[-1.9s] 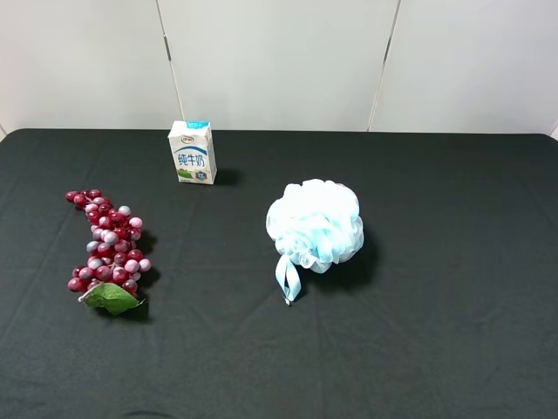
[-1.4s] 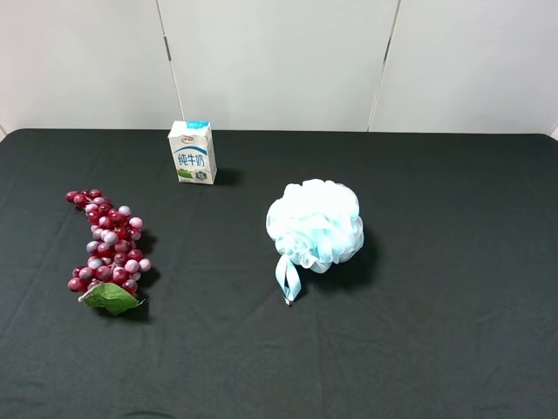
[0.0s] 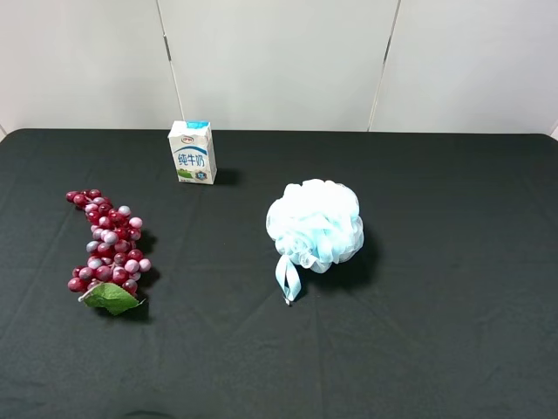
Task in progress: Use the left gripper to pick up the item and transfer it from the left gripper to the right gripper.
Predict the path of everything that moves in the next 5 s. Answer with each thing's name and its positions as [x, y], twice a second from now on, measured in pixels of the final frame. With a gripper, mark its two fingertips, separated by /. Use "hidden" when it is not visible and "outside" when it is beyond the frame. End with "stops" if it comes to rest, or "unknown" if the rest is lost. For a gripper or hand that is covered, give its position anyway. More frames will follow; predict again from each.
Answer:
bunch of red grapes with green leaf: [110, 250] [110, 250] [110, 250] [110, 250] [110, 250] [110, 249] [110, 249] [111, 248] [107, 247] [91, 241] [61, 239]
left gripper: outside [21, 224]/[0, 240] [80, 240]/[15, 255] [129, 263]/[47, 274] [147, 273]/[67, 283] [152, 275]/[77, 284] [143, 273]/[86, 280] [134, 272]/[96, 276] [129, 267]/[91, 272] [112, 255]/[73, 259] [81, 243]/[40, 246]

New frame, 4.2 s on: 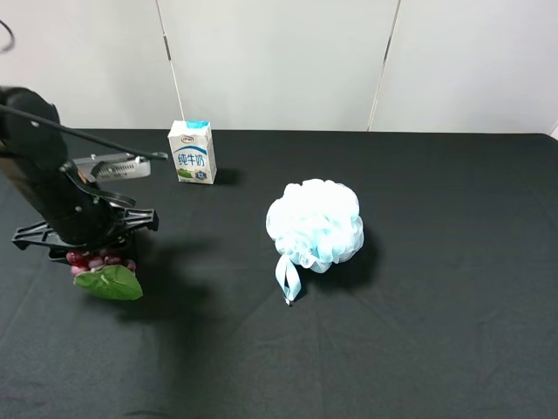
bunch of red grapes with green leaf: [104, 245] [78, 238] [45, 239] [22, 182] [21, 138] [58, 131] [105, 134] [150, 131] [195, 128] [228, 125] [247, 109]
left gripper: [125, 264]/[87, 268] [100, 248]/[59, 252] [64, 239]/[22, 241] [28, 178]/[6, 176] [21, 133]/[0, 130] [63, 126]/[33, 122] [112, 135]/[82, 127] [151, 142]/[127, 130] [191, 149]/[171, 134] [217, 149]/[200, 132] [234, 133]/[219, 118]

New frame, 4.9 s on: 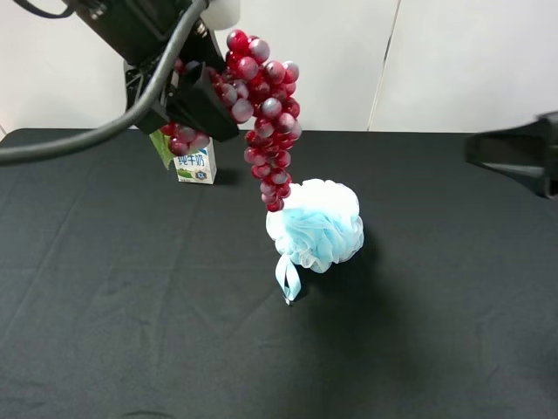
bunch of red grapes with green leaf: [244, 111] [262, 99] [272, 93] [271, 93] [272, 91] [272, 89] [273, 86] [272, 117] [272, 136] stops
left gripper: [230, 135]/[215, 120] [253, 124]/[239, 108] [265, 119]/[252, 103] [266, 118]/[252, 102] [267, 116]/[254, 100] [269, 112]/[256, 96] [272, 105]/[256, 86] [282, 107]/[259, 52] [272, 82]/[250, 22] [249, 38]/[233, 2] [156, 52]/[133, 0]
right gripper: [466, 149]/[536, 123] [386, 141]/[443, 99] [318, 167]/[372, 120] [275, 153]/[328, 110] [242, 143]/[296, 102] [251, 133]/[284, 108] [264, 124]/[278, 113] [268, 125]/[279, 116] stops

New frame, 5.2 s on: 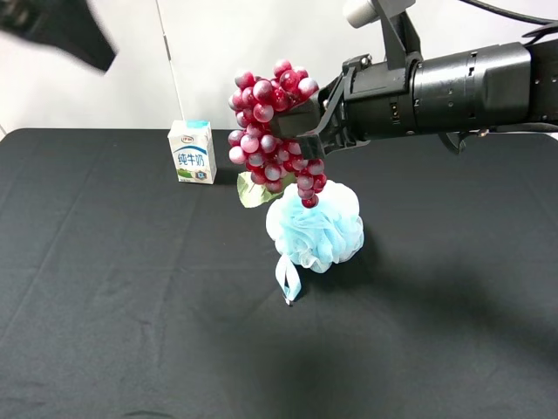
bunch of red grapes with green leaf: [275, 134] [275, 134] [275, 134] [279, 134] [280, 133] [282, 133] [286, 133] [308, 107] [349, 106] [395, 162] [441, 217]
left gripper: [111, 64]/[83, 0] [40, 156]/[14, 116] outside outside outside outside outside outside outside outside outside
right gripper: [271, 126]/[282, 117] [271, 126]/[282, 117] [271, 126]/[282, 117] [275, 124]/[285, 116] [277, 123]/[287, 115] [278, 123]/[289, 115] [281, 122]/[292, 114] [303, 92]/[314, 85] [347, 89]/[359, 84] [392, 152]/[403, 151] [437, 216]/[448, 218]

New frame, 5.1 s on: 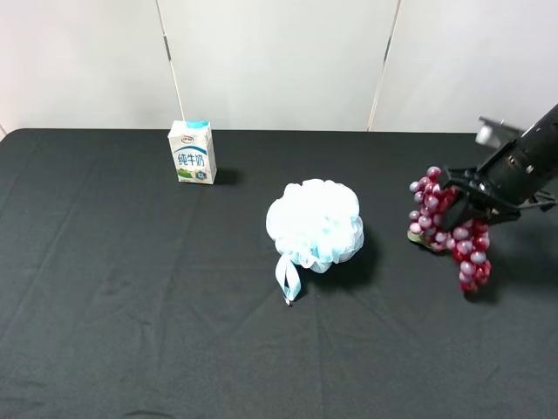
bunch of red grapes with green leaf: [448, 226] [452, 235] [431, 250] [424, 244] [418, 244] [413, 242] stops
right gripper: [444, 226]/[455, 229] [445, 241]/[456, 244] [427, 241]/[482, 251] [434, 217]/[492, 228] [453, 180]/[513, 193] [502, 167]/[556, 184] [534, 220]/[556, 240] outside outside outside outside

